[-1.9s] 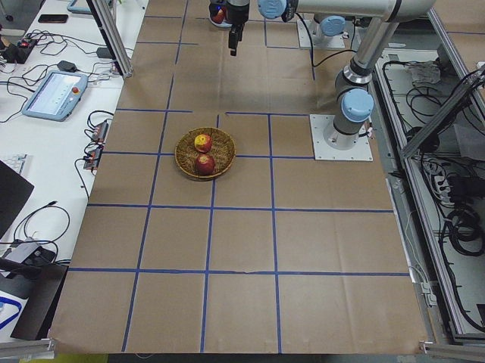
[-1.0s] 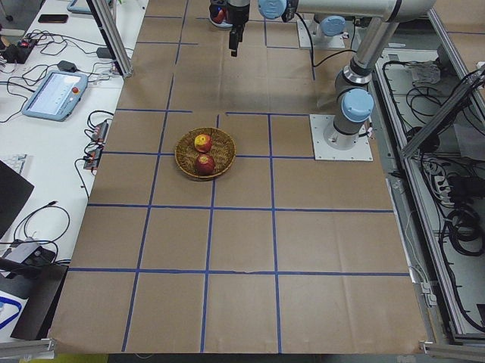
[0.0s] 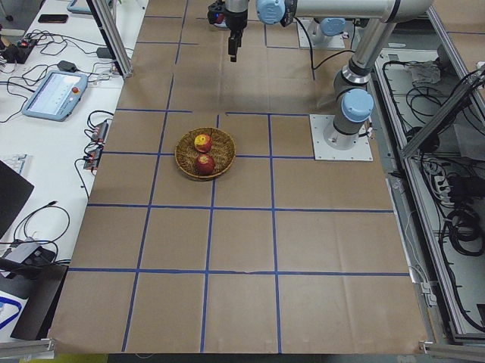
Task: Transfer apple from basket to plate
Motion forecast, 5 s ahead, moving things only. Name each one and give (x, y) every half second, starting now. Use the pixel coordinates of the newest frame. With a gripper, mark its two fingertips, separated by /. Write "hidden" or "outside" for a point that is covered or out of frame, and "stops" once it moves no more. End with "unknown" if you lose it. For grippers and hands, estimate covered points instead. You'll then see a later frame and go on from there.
red-yellow apple: (203, 143) (203, 143) (203, 143) (203, 143) (203, 143) (204, 126) (204, 103) (209, 80) (218, 65) (220, 69) (219, 71)
robot's left gripper: (234, 62)/(238, 48) (224, 87)/(231, 71) (206, 118)/(215, 103) (199, 139)/(208, 124) (202, 147)/(210, 131) (201, 151)/(207, 138) (201, 123)/(206, 115) (208, 80)/(211, 72) (219, 70)/(221, 64) (219, 73)/(222, 67) (218, 73)/(221, 61)

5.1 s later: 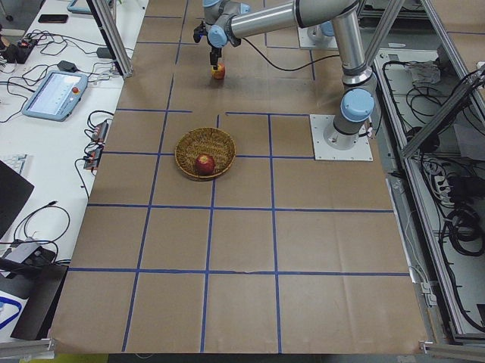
robot's left gripper: (217, 70)/(220, 59) (220, 61)/(226, 47) (237, 57)/(244, 42) (238, 57)/(245, 42) stops
robot's right gripper: (240, 1)/outside (240, 1)/outside (239, 2)/outside (230, 20)/(231, 9) (219, 56)/(221, 44) (216, 71)/(218, 59) (216, 79)/(218, 67) (216, 79)/(217, 71) (215, 61)/(216, 54) (219, 25)/(219, 19) (224, 3)/outside

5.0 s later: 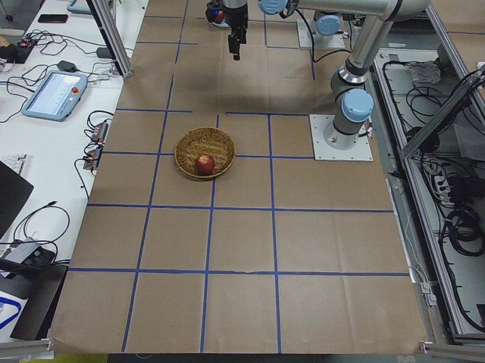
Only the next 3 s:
robot's right gripper: (224, 3)/outside outside (226, 5)/(225, 0) (225, 8)/(224, 3) (225, 5)/outside outside outside

